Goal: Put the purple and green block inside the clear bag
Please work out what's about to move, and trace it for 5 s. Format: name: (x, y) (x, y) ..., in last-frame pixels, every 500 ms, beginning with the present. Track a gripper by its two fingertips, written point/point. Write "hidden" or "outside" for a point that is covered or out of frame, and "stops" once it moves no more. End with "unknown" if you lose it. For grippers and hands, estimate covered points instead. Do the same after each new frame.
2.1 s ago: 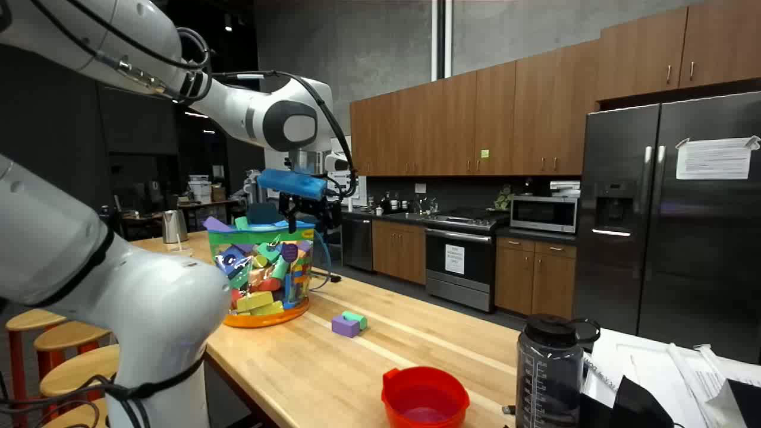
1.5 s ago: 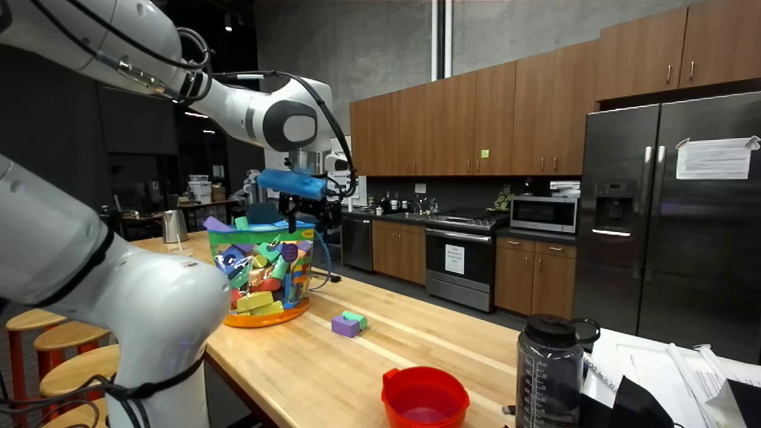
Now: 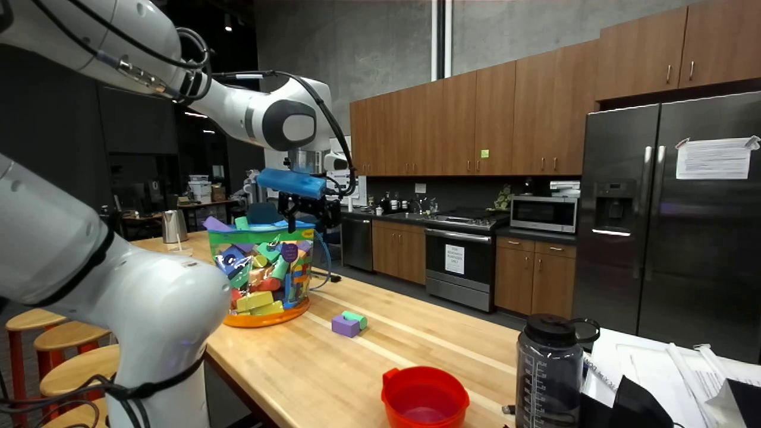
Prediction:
gripper: (325, 243)/(294, 235) (316, 231)/(285, 226) (324, 222)/(293, 224) (353, 242)/(323, 247) (348, 277)/(318, 279) (344, 287)/(315, 287) (343, 297)/(315, 296) (346, 303)/(320, 302) (346, 306)/(319, 305) (338, 314)/(312, 312) (344, 309)/(320, 305)

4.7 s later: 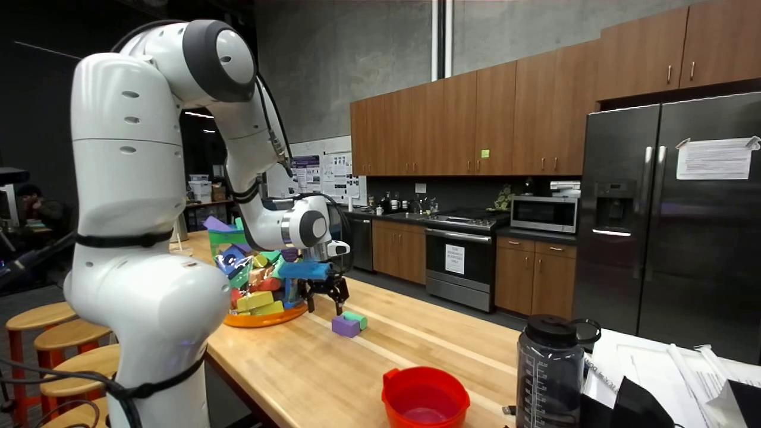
purple rectangular block: (346, 327) (346, 327) (346, 327) (341, 323) (337, 319) (337, 317) (337, 309) (326, 289) (311, 257) (296, 223) (282, 202)
gripper: (339, 315)/(313, 313) (348, 310)/(324, 306) (367, 313)/(343, 313) (358, 317)/(334, 315) (352, 322)/(329, 319) (350, 321)/(334, 320) (349, 316)/(339, 315) (339, 296)/(329, 296) (320, 263)/(310, 264) (306, 223)/(296, 224) (289, 203)/(279, 204)

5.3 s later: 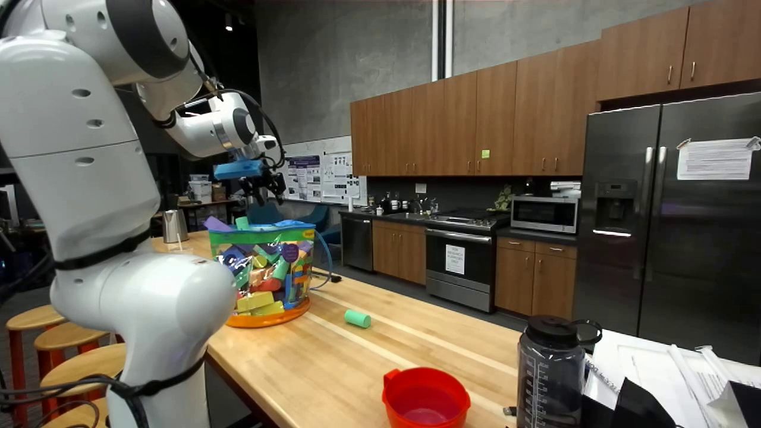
gripper: (282, 205)/(265, 206) (287, 201)/(264, 201) (321, 207)/(299, 207) (361, 226)/(340, 226) (375, 278)/(353, 277) (374, 281)/(352, 280) (369, 286)/(345, 286) (367, 297)/(339, 297) (360, 313)/(331, 313) (358, 315)/(330, 315) (365, 297)/(338, 299)

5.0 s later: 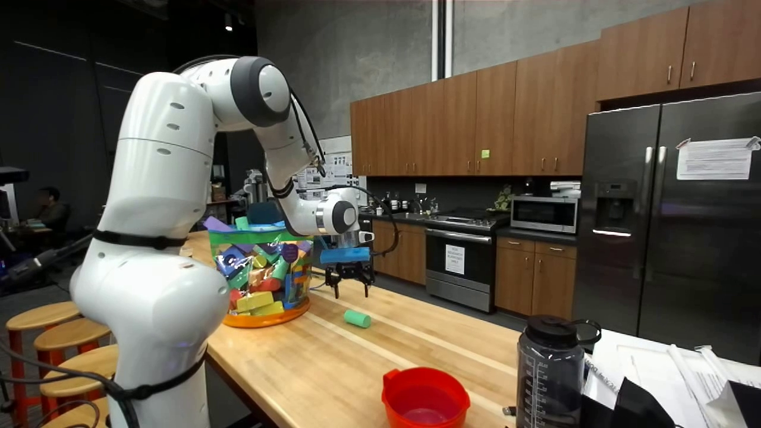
gripper: (365, 297)/(338, 299) (364, 298)/(337, 299) (363, 301)/(337, 302) (369, 306)/(342, 306) (373, 319)/(345, 319) (366, 322)/(350, 322) (364, 321)/(348, 321) (345, 309)/(318, 303) (343, 305)/(315, 299) (356, 299)/(329, 297) (368, 306)/(340, 305)

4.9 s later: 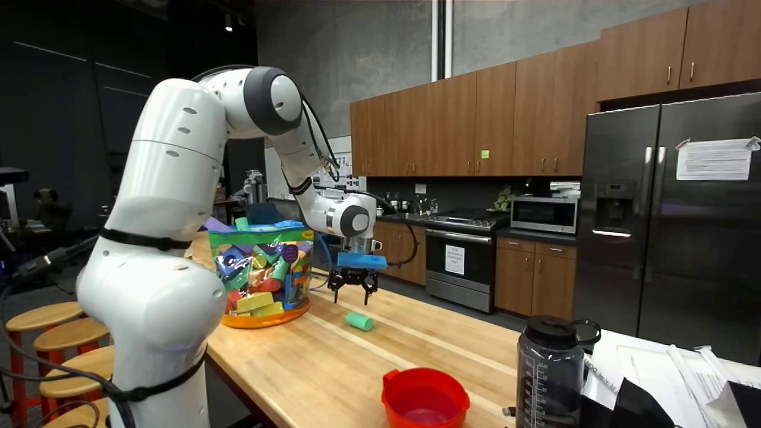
gripper: (364, 304)/(337, 303) (371, 309)/(343, 307) (364, 311)/(336, 309) (368, 316)/(340, 313) (368, 317)/(340, 315) (370, 318)/(343, 316) (383, 319)/(355, 319) (382, 316)/(356, 316) (385, 313)/(358, 313) (383, 310)/(356, 310) (384, 316)/(356, 316)

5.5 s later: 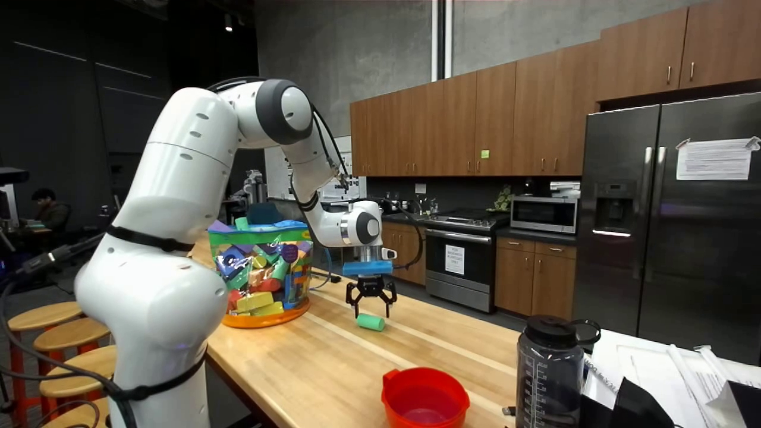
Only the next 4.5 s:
green cylindrical block: (370, 322) (379, 322) (383, 324) (385, 323) (384, 318) (381, 313) (353, 257) (328, 230) (315, 220) (301, 210)
gripper: (387, 317)/(359, 318) (394, 315)/(367, 319) (388, 317)/(374, 320) (385, 317)/(377, 318) (383, 314)/(382, 314) (380, 303)/(380, 303) (352, 248)/(351, 248) (326, 221)/(326, 221) (307, 201)/(306, 201) (293, 190)/(292, 190)

